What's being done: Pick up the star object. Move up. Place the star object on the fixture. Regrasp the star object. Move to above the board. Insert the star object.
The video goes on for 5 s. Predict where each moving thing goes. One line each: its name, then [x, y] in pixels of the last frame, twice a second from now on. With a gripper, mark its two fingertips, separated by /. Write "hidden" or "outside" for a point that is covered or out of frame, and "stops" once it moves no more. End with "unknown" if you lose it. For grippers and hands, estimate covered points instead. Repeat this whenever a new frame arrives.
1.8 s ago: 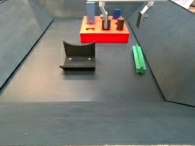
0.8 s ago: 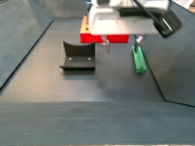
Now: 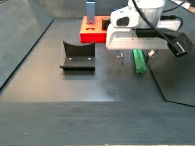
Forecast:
green star-shaped peg: [139, 59] [139, 59] [136, 58] [135, 58] [136, 55] [138, 47] [140, 36] [142, 23] [141, 9] [130, 3] [120, 3]
gripper: [122, 64]/[144, 64] [123, 68]/[145, 68] [130, 68]/[139, 68] [130, 68]/[140, 67] [132, 68]/[142, 68] [133, 59]/[144, 59] [135, 49]/[146, 49] [139, 37]/[151, 37] [140, 21]/[153, 21] [125, 14]/[137, 15] [112, 10]/[124, 12]

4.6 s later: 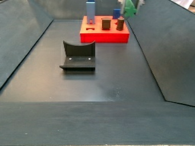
green star-shaped peg: [127, 2] [118, 3] [109, 4] [101, 5] [95, 5] [87, 5] [81, 7] [80, 17] [80, 36] [80, 45] [79, 46]
gripper: [123, 13]/[135, 14] [110, 10]/[121, 11] [101, 12]/[113, 13] [95, 17]/[107, 18] [88, 18]/[101, 18] [80, 18]/[92, 18] [73, 18]/[86, 18] [74, 33]/[86, 33] [75, 49]/[85, 48] [74, 60]/[84, 59] [66, 53]/[89, 53]

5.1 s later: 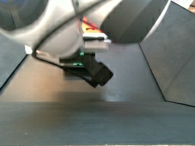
gripper: [66, 51]/[89, 50] [63, 36]/[88, 36] [61, 18]/[86, 17] outside outside outside outside outside outside [67, 19]/[90, 17] [68, 34]/[90, 33]

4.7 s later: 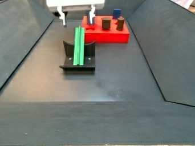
green star-shaped peg: [79, 46] [79, 41] [78, 36] [79, 18] [79, 1] [89, 0] hidden hidden hidden hidden [116, 0]
gripper: [67, 26]/[90, 25] [73, 37]/[86, 37] [74, 26]/[84, 26] [73, 9]/[85, 8] outside outside outside outside outside outside outside

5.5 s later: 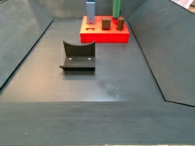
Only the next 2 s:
green star-shaped peg: [117, 3] [118, 8] [119, 9] stops

